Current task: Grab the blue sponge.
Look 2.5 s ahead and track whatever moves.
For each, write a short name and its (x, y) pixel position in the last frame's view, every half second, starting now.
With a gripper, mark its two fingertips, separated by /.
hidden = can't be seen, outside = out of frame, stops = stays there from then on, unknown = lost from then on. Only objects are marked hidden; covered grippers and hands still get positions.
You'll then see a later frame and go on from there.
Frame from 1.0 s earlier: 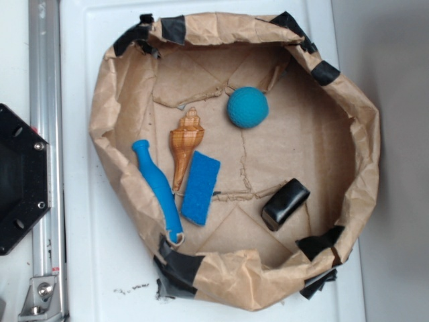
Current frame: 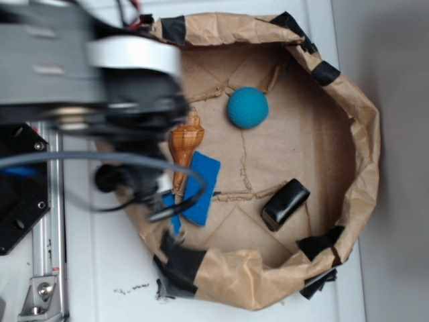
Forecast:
blue sponge: (200, 188) (200, 188) (200, 188) (201, 193) (204, 189) (215, 191)
black robot gripper: (114, 121)/(127, 180) (160, 136)/(180, 199) (181, 149)/(212, 208) (180, 163)/(211, 215) (182, 177)/(200, 211) (197, 174)/(206, 210)

